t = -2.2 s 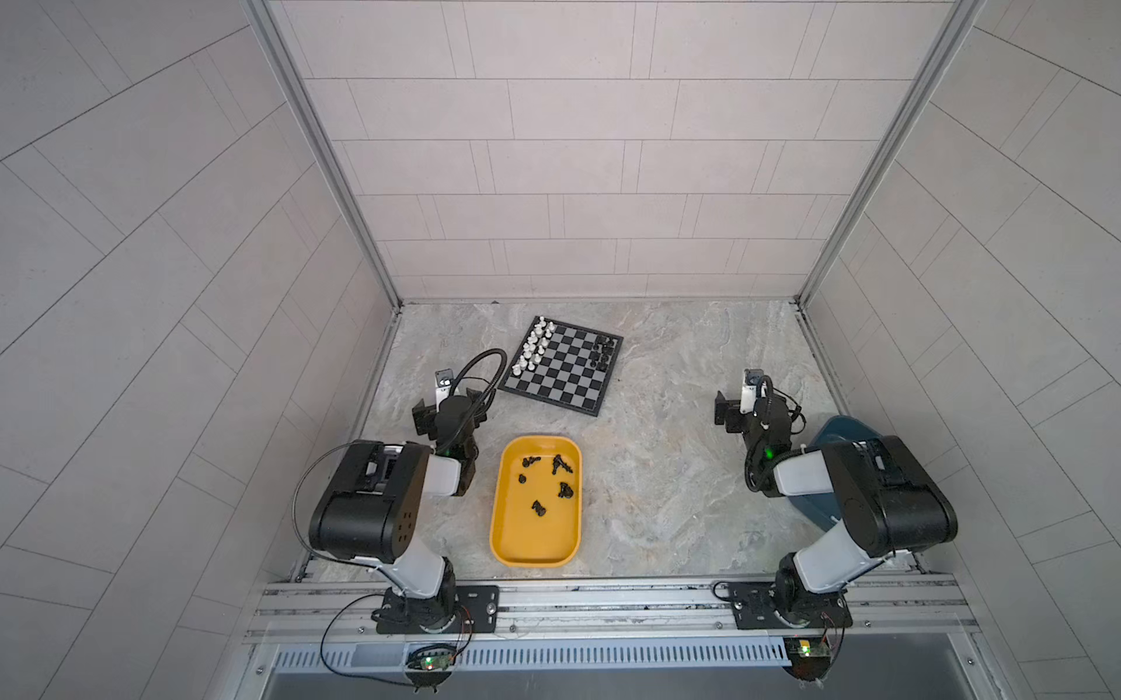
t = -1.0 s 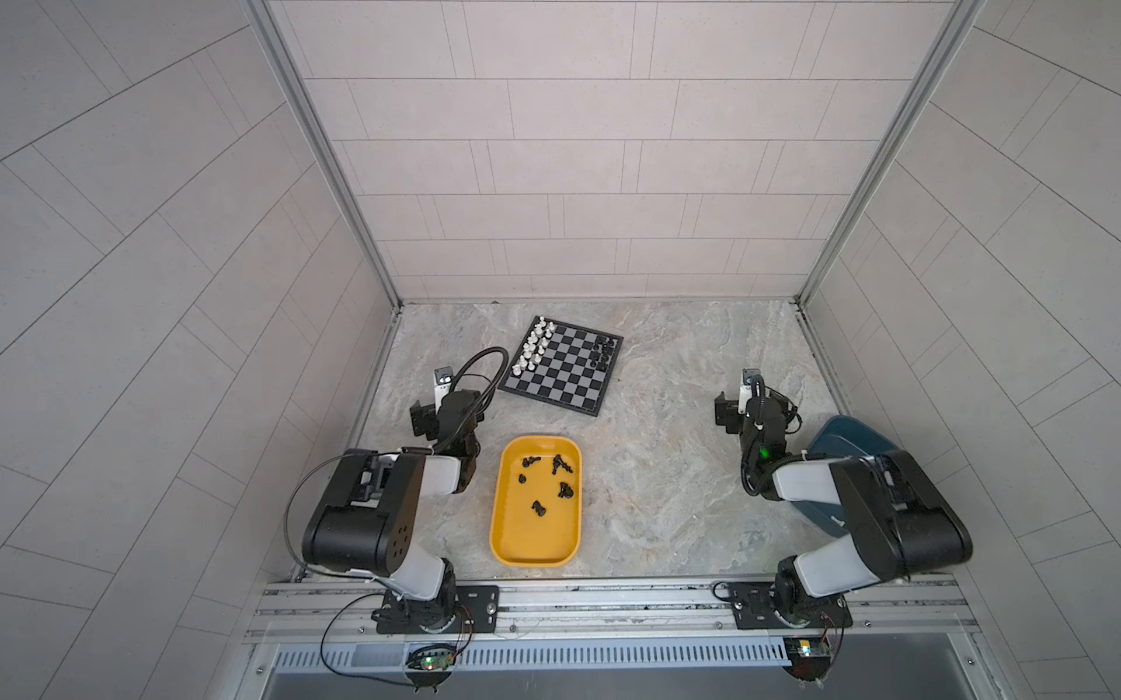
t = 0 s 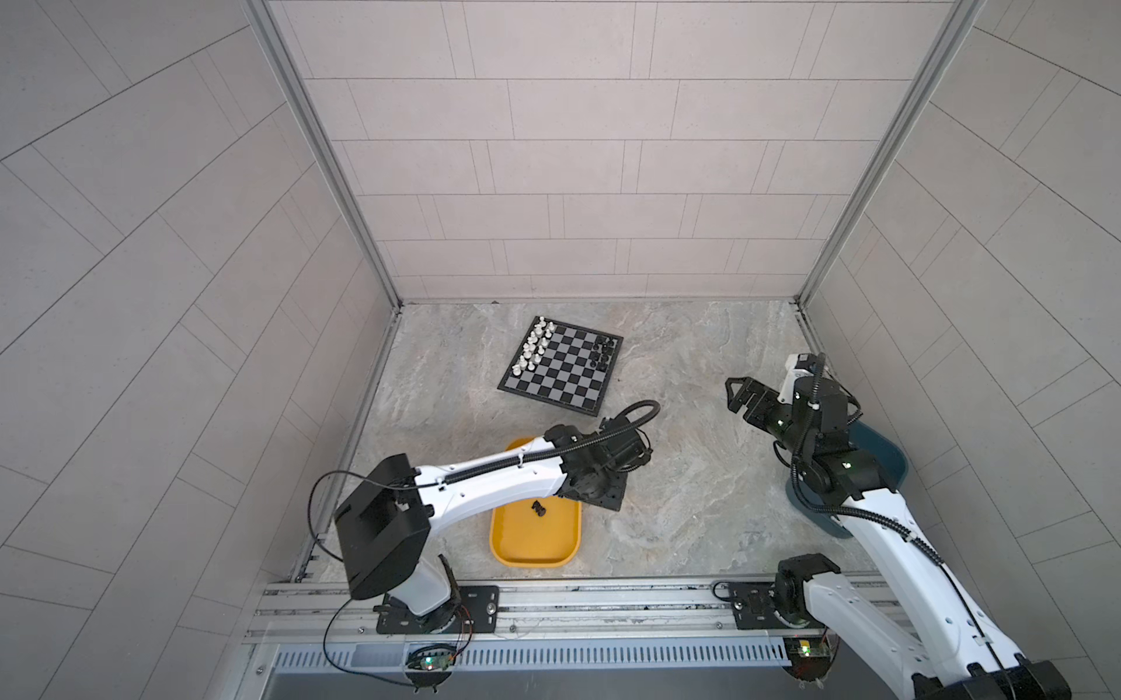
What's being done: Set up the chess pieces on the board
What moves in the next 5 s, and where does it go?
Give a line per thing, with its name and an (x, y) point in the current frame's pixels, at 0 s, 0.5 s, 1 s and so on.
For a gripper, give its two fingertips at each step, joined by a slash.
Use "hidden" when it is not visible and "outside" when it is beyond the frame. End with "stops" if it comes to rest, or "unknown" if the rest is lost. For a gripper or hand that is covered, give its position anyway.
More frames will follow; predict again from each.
yellow tray: (536, 501) (520, 501) (464, 494) (448, 492) stops
chessboard: (560, 364) (560, 364) (560, 364) (560, 364) (560, 364) (560, 364) (573, 370) (612, 396) (651, 428) (664, 441) (664, 441)
left gripper: (585, 499)/(618, 509) (562, 508)/(606, 516) (506, 495)/(548, 488) (492, 433)/(528, 419) (484, 361)/(506, 338) (507, 347)/(522, 333) (528, 345)/(541, 336) (571, 359)/(584, 351) (598, 365)/(611, 357) (584, 383)/(599, 371) (580, 454)/(597, 437)
right gripper: (730, 409)/(727, 380) (718, 416)/(715, 390) (685, 397)/(681, 373) (659, 373)/(654, 354) (656, 365)/(649, 349) (664, 361)/(655, 344) (685, 362)/(677, 344) (719, 382)/(714, 362) (738, 407)/(736, 387) (728, 405)/(724, 391) (710, 400)/(702, 389)

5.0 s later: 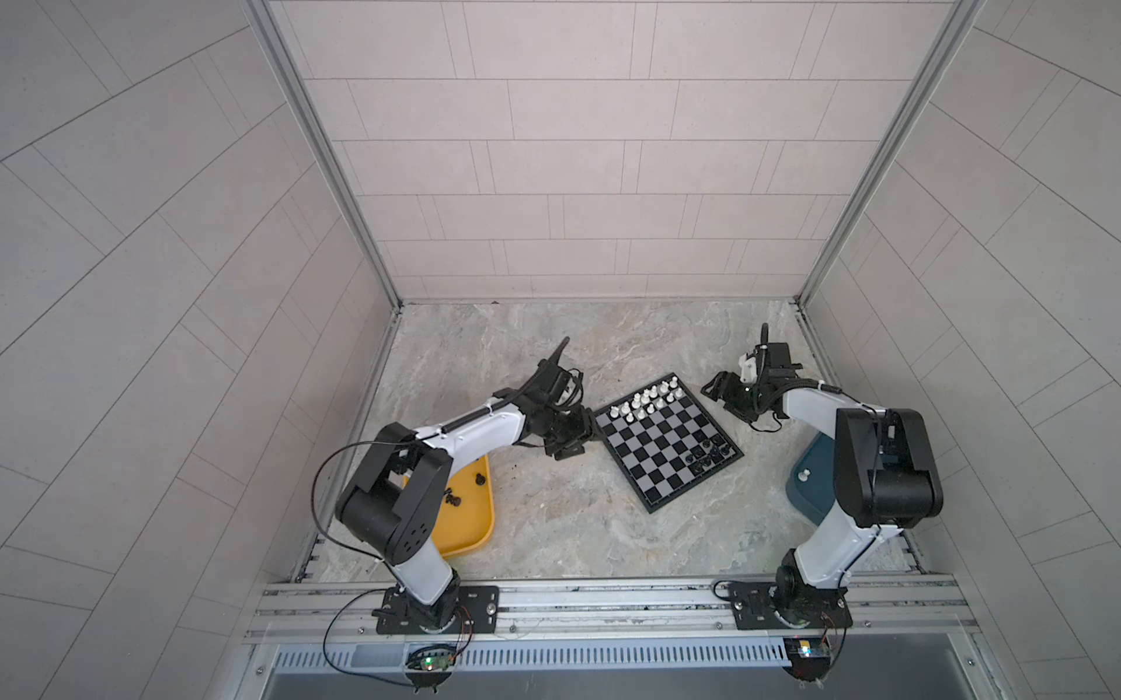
chessboard: (664, 441) (663, 444) (653, 454) (626, 468) stops
left gripper: (578, 453)/(595, 436) (596, 465)/(608, 449) (584, 466)/(598, 452) (545, 467)/(566, 456) (496, 464)/(528, 452) (454, 481)/(480, 465) (460, 482)/(481, 468) (466, 483)/(483, 471) (464, 471)/(478, 462) (541, 467)/(554, 465) (598, 492)/(610, 491)
right gripper: (711, 399)/(702, 389) (703, 415)/(694, 404) (693, 440)/(687, 429) (676, 460)/(670, 448) (675, 450)/(666, 433) (667, 456)/(656, 433) (665, 459)/(655, 437) (663, 462)/(654, 440) (662, 459)/(651, 437) (684, 449)/(669, 425) (700, 455)/(682, 428)

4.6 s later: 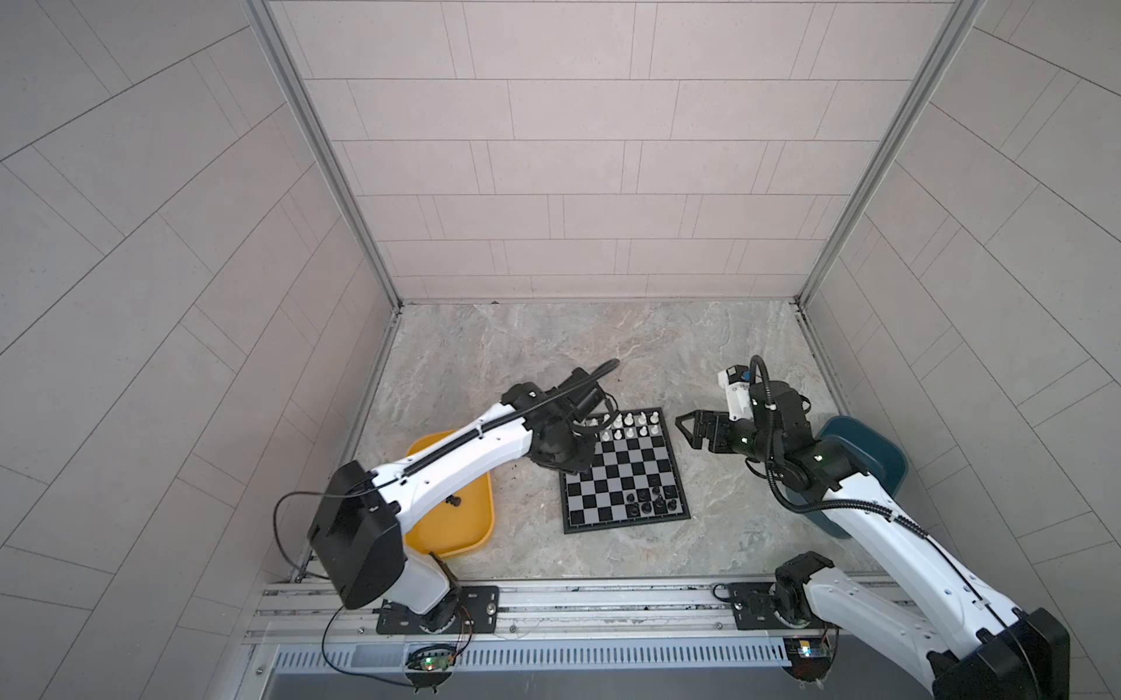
left gripper: (571, 469)/(583, 469) (608, 501)/(620, 499) (610, 505)/(623, 504) (611, 510)/(624, 508) (611, 511)/(624, 509) (612, 508)/(625, 507) (613, 504)/(628, 502) (615, 499)/(630, 498) (513, 484)/(535, 474) (468, 487)/(497, 470) (472, 490)/(505, 469)
right gripper: (692, 446)/(676, 422) (702, 459)/(685, 430) (704, 461)/(686, 433) (705, 462)/(688, 434) (707, 462)/(689, 434) (708, 462)/(690, 434) (708, 461)/(690, 433) (708, 460)/(690, 432) (667, 451)/(649, 425) (641, 445)/(624, 422) (635, 443)/(619, 422)

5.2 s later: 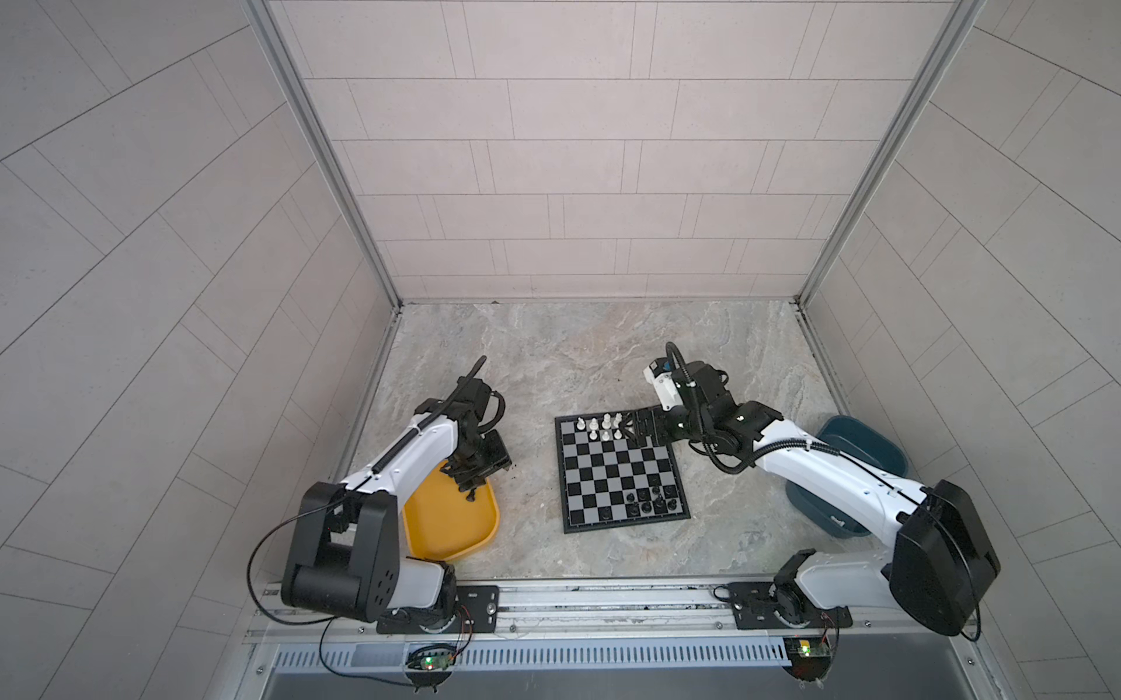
yellow tray: (450, 497) (450, 497) (455, 497) (497, 480) stops
black chess pawn: hidden (452, 474) hidden hidden (503, 453) (503, 453) (503, 453) hidden hidden hidden (617, 497)
left gripper: (473, 488)/(506, 467) (440, 476)/(471, 457) (462, 488)/(490, 471) (503, 474)/(531, 462) (489, 452)/(516, 443) (493, 453)/(514, 447) (496, 452)/(507, 448) (511, 450)/(521, 447) (589, 467)/(599, 465) (607, 483)/(618, 482) (614, 492)/(624, 490)
right gripper: (634, 443)/(618, 422) (634, 443)/(618, 422) (639, 443)/(622, 420) (653, 437)/(636, 413) (646, 433)/(628, 409) (638, 436)/(620, 413) (640, 436)/(622, 413) (658, 441)/(640, 412) (690, 448)/(671, 418) (700, 454)/(681, 423) (704, 457)/(686, 425)

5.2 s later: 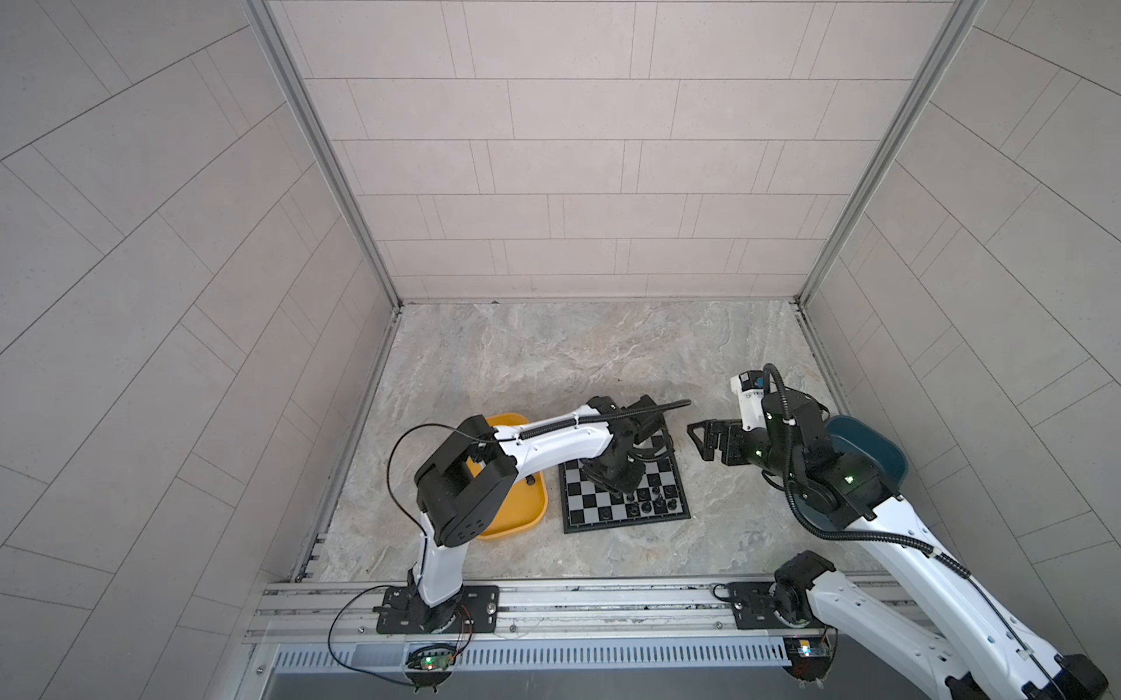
black chess pawn: hidden hidden hidden (515, 439) (515, 439) (515, 437) (513, 436) hidden hidden hidden (603, 499)
left gripper: (613, 494)/(624, 492) (611, 494)/(627, 492) (562, 459)/(581, 457) (513, 425)/(534, 422) (503, 436)/(524, 432) (504, 436)/(520, 432) (506, 433)/(517, 431) (519, 436)/(529, 435) (594, 486)/(604, 485) (599, 495)/(609, 493) (598, 499)/(608, 498)
right gripper: (704, 457)/(687, 425) (704, 457)/(687, 425) (687, 458)/(669, 428) (671, 459)/(652, 430) (657, 455)/(639, 430) (655, 455)/(638, 430) (656, 454)/(638, 429) (663, 452)/(643, 425) (684, 455)/(665, 425) stops

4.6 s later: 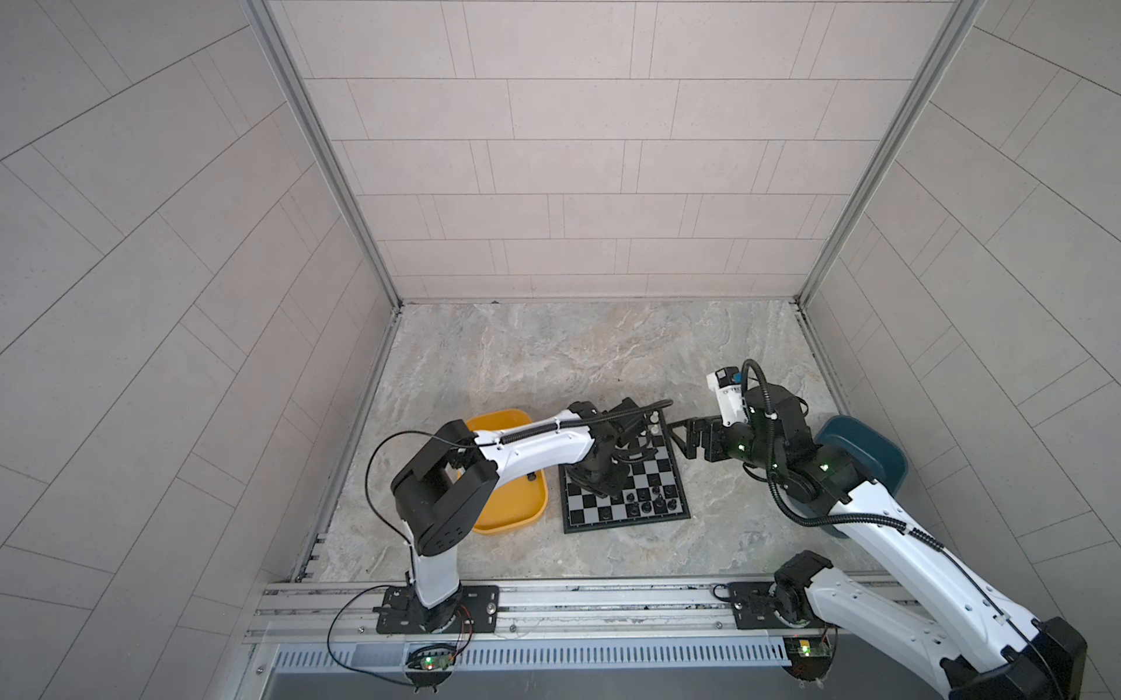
left gripper: (599, 495)/(609, 494) (597, 501)/(608, 499) (597, 501)/(610, 499) (587, 472)/(602, 469) (531, 454)/(550, 448) (507, 455)/(525, 446) (514, 455)/(530, 448) stops
right gripper: (685, 455)/(666, 425) (687, 455)/(667, 425) (687, 455)/(667, 425) (686, 454)/(666, 424) (672, 445)/(654, 418) (661, 438)/(644, 415) stops

